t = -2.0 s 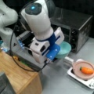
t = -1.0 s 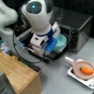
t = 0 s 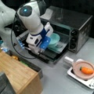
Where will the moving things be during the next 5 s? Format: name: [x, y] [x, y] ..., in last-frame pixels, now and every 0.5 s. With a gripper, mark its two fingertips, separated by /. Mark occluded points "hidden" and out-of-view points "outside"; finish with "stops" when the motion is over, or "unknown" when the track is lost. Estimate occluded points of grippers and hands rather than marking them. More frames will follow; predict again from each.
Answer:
gripper: [46, 46]/[46, 45] [46, 45]/[46, 45] [46, 45]/[47, 45] [46, 45]/[46, 45] [44, 46]/[46, 43] [42, 48]/[48, 40] [41, 48]/[48, 40] [41, 47]/[49, 40] [43, 50]/[52, 43] [46, 51]/[55, 44] [53, 54]/[63, 47]

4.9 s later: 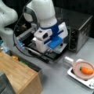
gripper: [51, 53]/[61, 46] [58, 55]/[69, 48] [65, 58]/[76, 50] [70, 58]/[79, 50] [71, 59]/[79, 51] [76, 62]/[84, 53] [79, 65]/[87, 56] [81, 69]/[89, 60] [81, 71]/[89, 62] [81, 74]/[89, 65] [81, 74]/[89, 65]

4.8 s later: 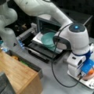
orange toy carrot: [87, 71] [87, 71] [88, 71] [88, 71] [89, 71] [89, 71] [88, 69] [87, 66] [85, 64] [83, 62] [81, 60]
gripper: [81, 74]/[89, 65] [81, 74]/[89, 65] [81, 74]/[89, 66] [81, 74]/[89, 66] [83, 72]/[87, 69] [83, 72]/[87, 69] [83, 70]/[87, 66] [81, 67]/[85, 64] [80, 66]/[84, 63] [77, 64]/[81, 61] [75, 61]/[80, 58]

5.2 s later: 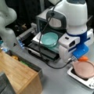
orange toy carrot: [81, 58] [80, 56] [79, 54] [78, 51] [76, 50] [74, 49] [68, 48] [62, 45] [56, 43] [50, 40] [45, 39]
gripper: [75, 59]/[80, 56] [74, 56]/[80, 53] [73, 53]/[79, 52] [74, 49]/[81, 49] [73, 48]/[79, 49] [72, 47]/[78, 49] [67, 46]/[72, 48] [60, 42]/[64, 44] [56, 39]/[60, 42] [50, 39]/[53, 40] [44, 37]/[47, 39]

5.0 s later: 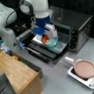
orange toy carrot: [45, 39] [45, 38] [47, 36] [48, 35] [49, 35] [49, 41] [49, 41] stops
gripper: [44, 37]/[47, 39] [44, 36]/[47, 38] [46, 35]/[49, 36] [47, 34]/[50, 35] [48, 34]/[51, 35] [47, 34]/[52, 36] [46, 33]/[53, 36] [45, 34]/[54, 36] [44, 35]/[54, 35] [43, 38]/[54, 37] [44, 43]/[57, 40]

